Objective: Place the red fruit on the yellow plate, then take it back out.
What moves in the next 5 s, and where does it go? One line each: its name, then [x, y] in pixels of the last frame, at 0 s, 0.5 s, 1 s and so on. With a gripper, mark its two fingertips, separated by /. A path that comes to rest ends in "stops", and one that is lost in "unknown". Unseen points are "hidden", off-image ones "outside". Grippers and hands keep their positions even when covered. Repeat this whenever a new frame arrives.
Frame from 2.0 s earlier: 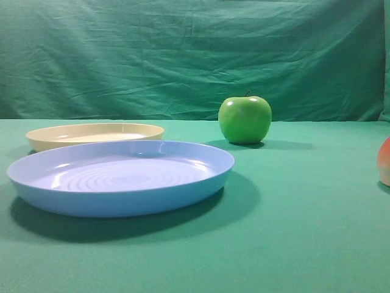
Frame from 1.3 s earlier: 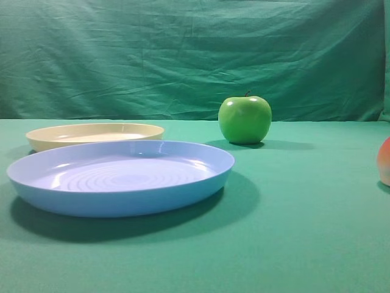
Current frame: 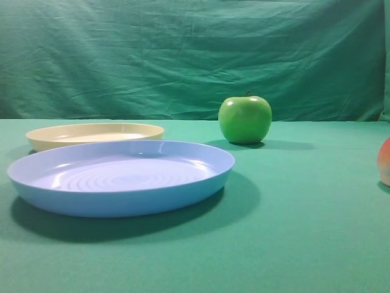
red fruit: [388, 161] [388, 161] [388, 161] [388, 161] [388, 157] [365, 152] [262, 112] [160, 73] [129, 106] [121, 123] [119, 125]
black robot gripper: outside outside outside [382, 101]/[389, 97] [378, 166]/[389, 158] [362, 169]/[370, 159] [255, 124]/[273, 113] [147, 78]/[175, 67] [107, 110]/[148, 101] [98, 93]/[144, 93] outside

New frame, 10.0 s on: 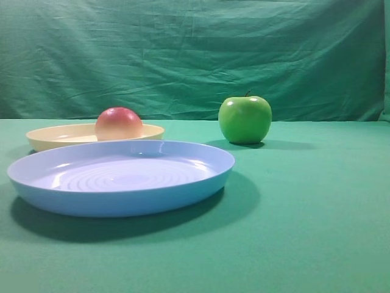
red fruit: [119, 125] [119, 125] [119, 125] [119, 125] [119, 125] [119, 125] [119, 125] [128, 102] [146, 48] [161, 5] hidden
black robot gripper: outside outside outside outside outside [128, 70]/[156, 71] [95, 114]/[150, 113] [103, 110]/[153, 109] [130, 54]/[166, 55] [151, 8]/[177, 12] outside

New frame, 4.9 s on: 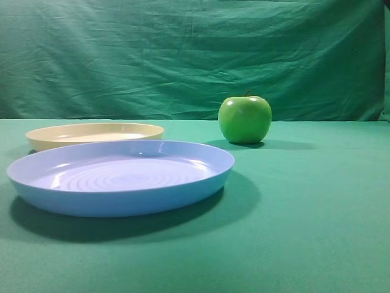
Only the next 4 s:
red fruit: hidden [386, 63] [389, 140] hidden hidden hidden hidden hidden hidden

